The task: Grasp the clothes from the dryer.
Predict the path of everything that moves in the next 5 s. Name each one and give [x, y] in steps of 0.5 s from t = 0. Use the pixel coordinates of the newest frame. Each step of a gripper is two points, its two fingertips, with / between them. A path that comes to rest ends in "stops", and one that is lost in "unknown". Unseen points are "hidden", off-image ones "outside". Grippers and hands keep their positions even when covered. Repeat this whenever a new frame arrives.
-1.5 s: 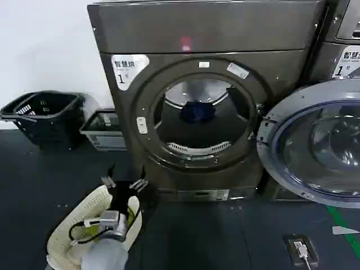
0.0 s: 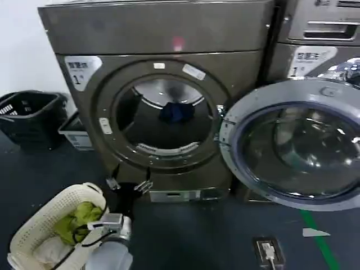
dark blue garment: [177, 113] [168, 113] [163, 114] [162, 116] [160, 122] [157, 130] [154, 137] hidden hidden hidden hidden
robot's left gripper: [123, 168]/[146, 169] [124, 168]/[147, 169] [124, 166]/[147, 168] [125, 163]/[147, 165] [125, 162]/[148, 164] [125, 162]/[148, 163] [126, 161]/[148, 162] [126, 160]/[148, 162] [124, 159]/[147, 160] [125, 151]/[146, 152] [130, 136]/[148, 137]

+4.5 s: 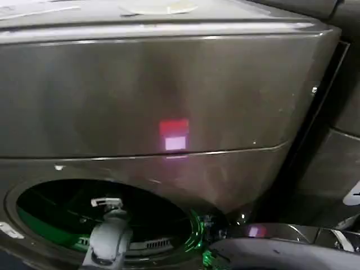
robot's left gripper: [125, 151]/[146, 152] [130, 136]/[148, 137] [139, 125]/[154, 130] [156, 132]/[165, 143] [157, 152]/[160, 166] [148, 159]/[151, 168] [145, 166]/[145, 167] [152, 159]/[152, 159] [158, 137]/[158, 137] [143, 121]/[143, 121] [135, 117]/[135, 117]

